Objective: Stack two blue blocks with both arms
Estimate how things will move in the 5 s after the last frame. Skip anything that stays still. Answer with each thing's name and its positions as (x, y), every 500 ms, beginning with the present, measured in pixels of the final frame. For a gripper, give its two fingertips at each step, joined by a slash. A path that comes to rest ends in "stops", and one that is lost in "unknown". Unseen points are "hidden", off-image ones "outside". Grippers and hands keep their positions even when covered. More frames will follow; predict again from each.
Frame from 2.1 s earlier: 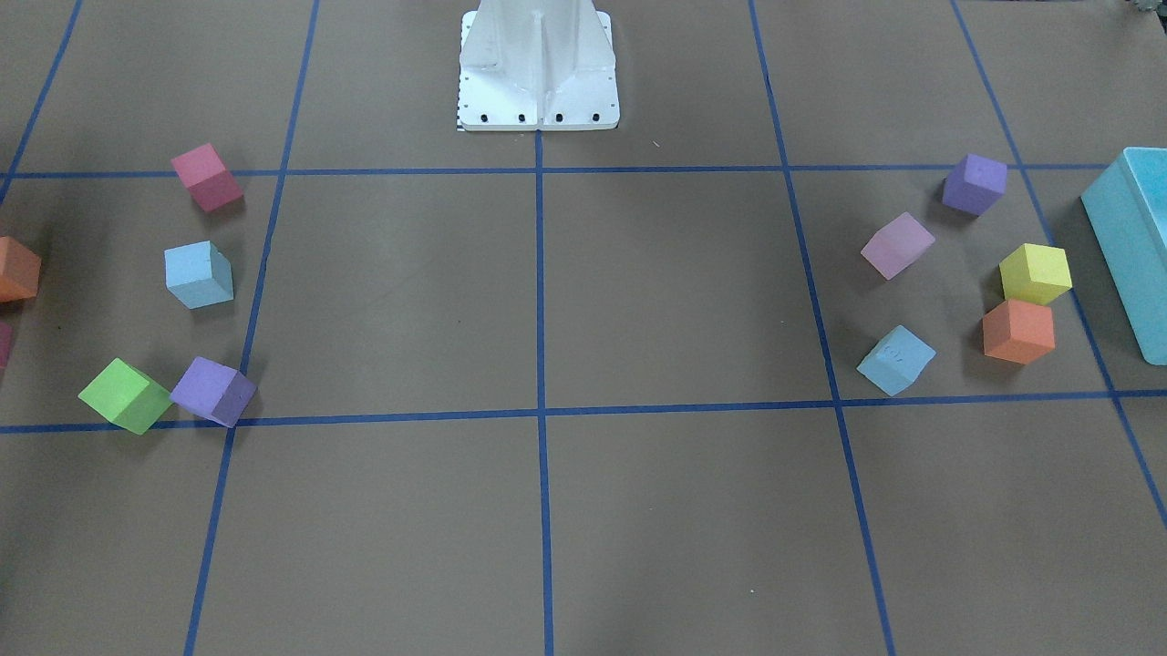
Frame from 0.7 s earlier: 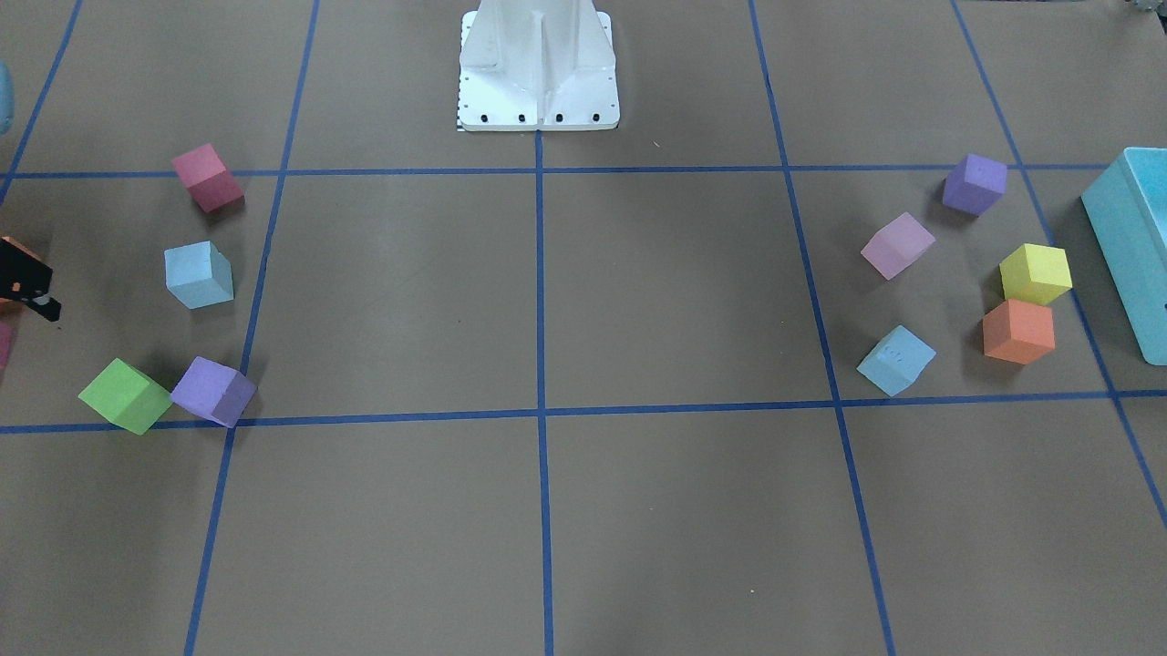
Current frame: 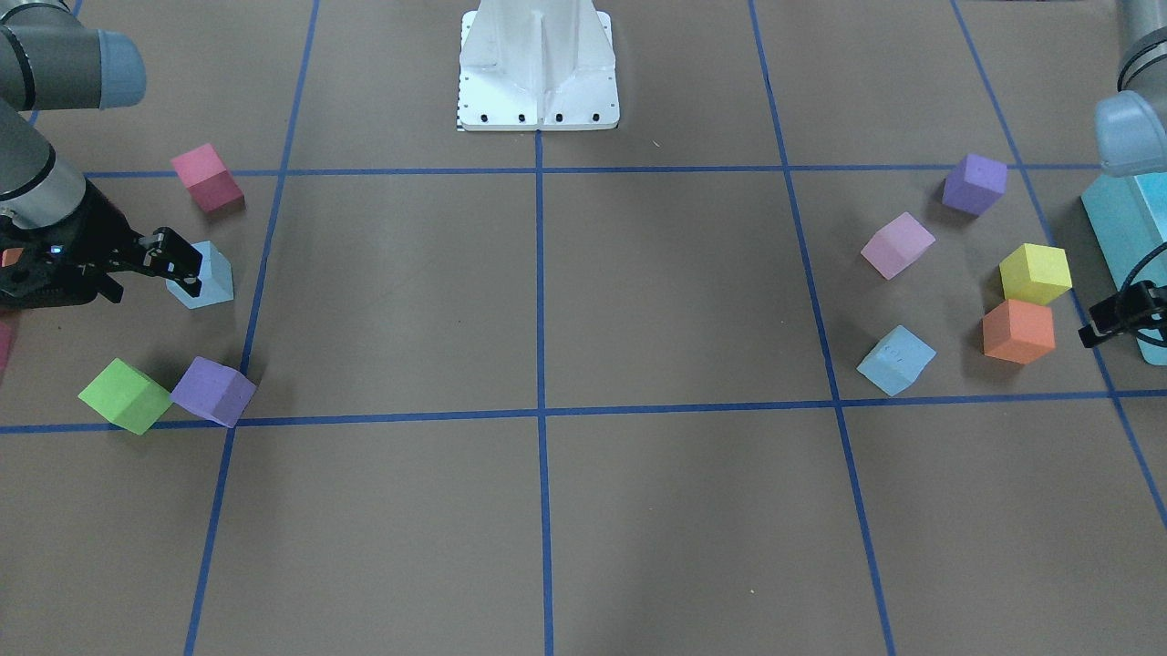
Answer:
light blue block: (199, 275) (199, 275) (199, 275) (199, 275) (199, 275) (200, 275) (204, 275) (210, 275) (216, 275) (237, 272) (270, 265)
robot's left gripper: (1161, 337)/(1088, 340) (1122, 334)/(1051, 343) (1104, 333)/(1035, 343) (1101, 332)/(1033, 343) (1098, 332)/(1029, 342) (1090, 334)/(1021, 345) (1042, 341)/(975, 355) (1005, 357)/(944, 373) (997, 359)/(936, 377) (980, 366)/(922, 386) (975, 362)/(921, 385)
robot's right gripper: (195, 292)/(122, 297) (214, 281)/(144, 290) (218, 274)/(149, 284) (225, 272)/(157, 282) (234, 274)/(168, 283) (231, 280)/(174, 289) (228, 283)/(187, 291) (228, 284)/(189, 291) (230, 283)/(195, 290) (238, 277)/(204, 285) (265, 272)/(228, 279)

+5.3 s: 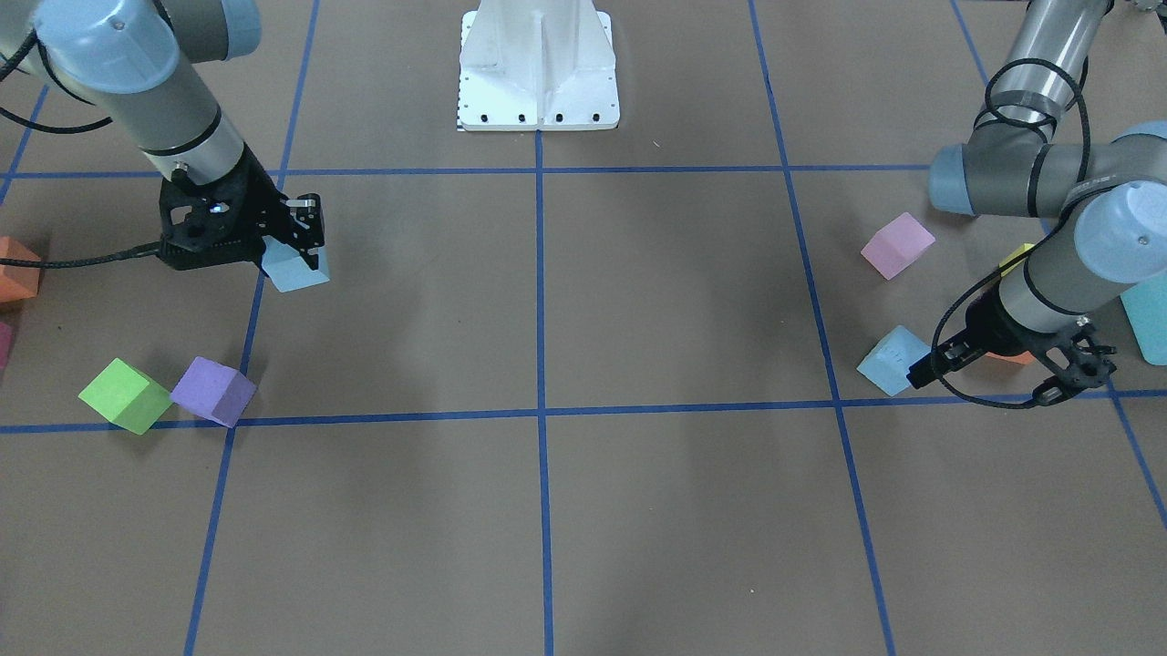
light blue block: (294, 261) (371, 244) (417, 242) (451, 247) (486, 267) (516, 286) (525, 287) stops
light blue block: (895, 361) (895, 361) (895, 361) (895, 361) (889, 362) (884, 360) (882, 356) (879, 352) (874, 344) (857, 341) (805, 346)
robot's left gripper: (963, 355)/(914, 382) (939, 353)/(892, 381) (935, 355)/(890, 384) (918, 352)/(876, 381) (905, 359)/(876, 379) (899, 358)/(869, 374) (899, 356)/(865, 366) (899, 355)/(865, 364) (897, 351)/(863, 361) (883, 336)/(848, 347) (828, 348)/(788, 355)
robot's right gripper: (312, 266)/(273, 272) (395, 249)/(356, 253) (439, 243)/(401, 246) (467, 254)/(429, 255) (506, 276)/(469, 274) (533, 302)/(498, 302) (542, 302)/(509, 302) (547, 301)/(514, 302) (565, 297)/(507, 298) (557, 299)/(492, 299) (450, 317)/(379, 320)

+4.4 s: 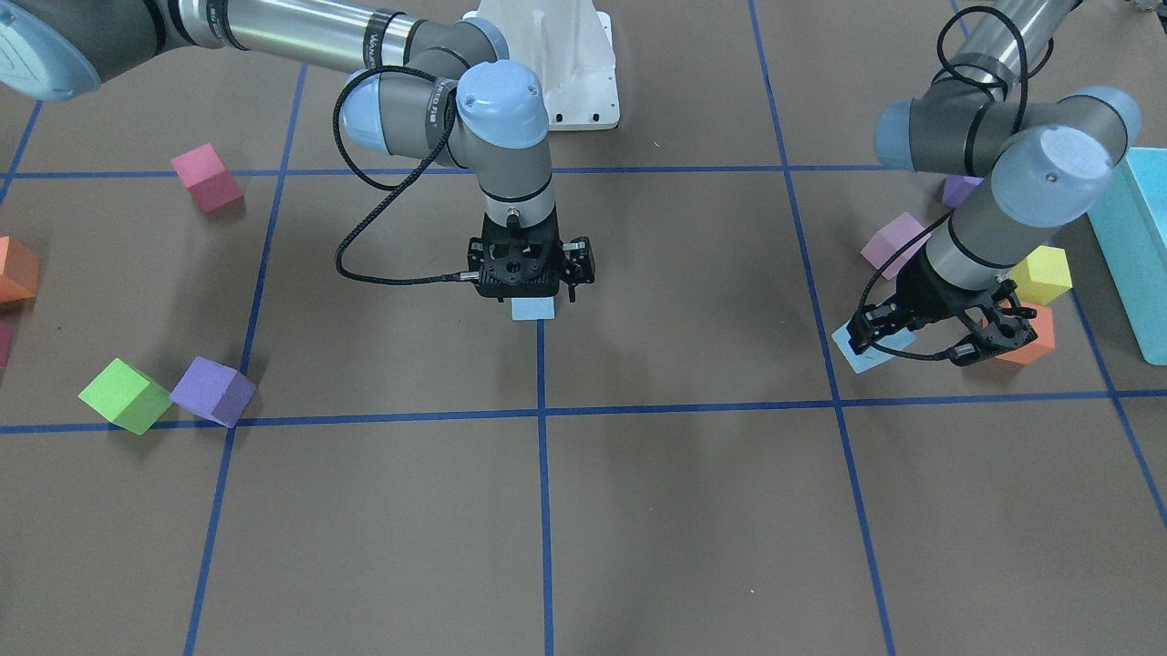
light blue block: (870, 339) (824, 345) (735, 346) (656, 330) (604, 304) (567, 294) (542, 286) (539, 279) (535, 274) stops
robot's left gripper: (889, 339)/(854, 350) (850, 345)/(811, 353) (757, 358)/(712, 356) (675, 336)/(629, 333) (624, 308)/(580, 306) (578, 292)/(536, 290) (565, 297)/(523, 293) (558, 290)/(517, 287) (555, 283)/(514, 280) (553, 278)/(509, 274) (562, 268)/(496, 261)
robot's right gripper: (567, 299)/(502, 300) (487, 308)/(418, 310) (348, 333)/(273, 338) (245, 342)/(166, 348) (196, 337)/(115, 346) stops

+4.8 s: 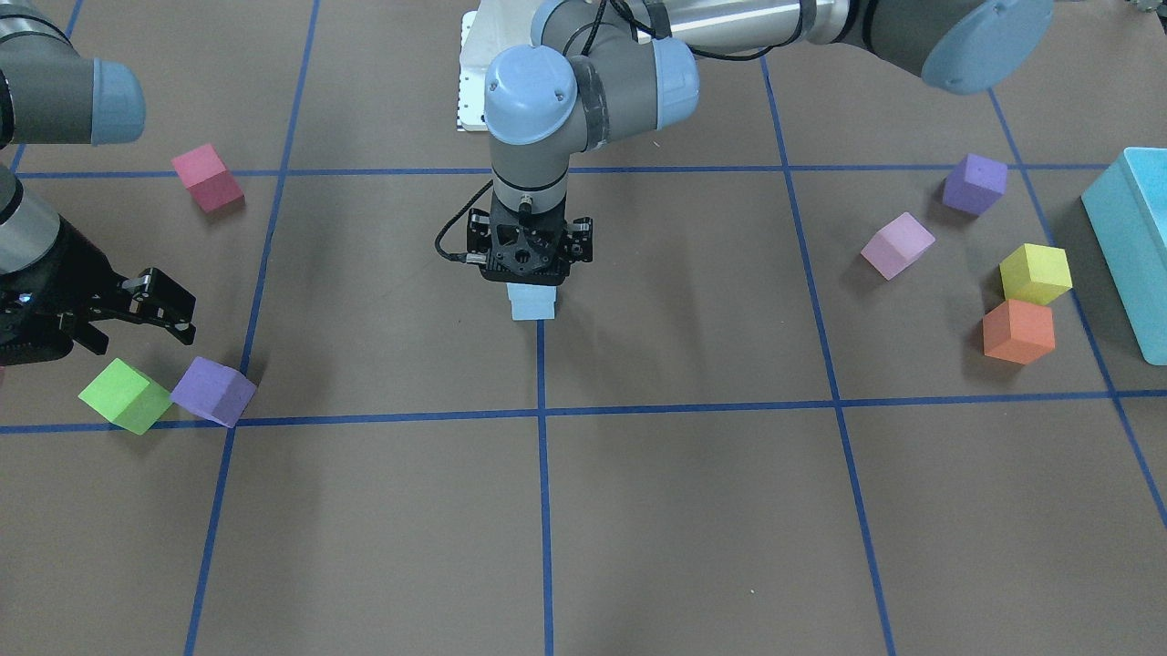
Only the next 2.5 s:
robot's left gripper: (560, 273)/(500, 268) (565, 269)/(497, 261) (630, 312)/(555, 300) (879, 370)/(794, 350) (1155, 379)/(1056, 355) outside
robot's right gripper: (189, 338)/(109, 348) (192, 339)/(111, 349) (193, 339)/(112, 349) (112, 350)/(25, 358) outside outside

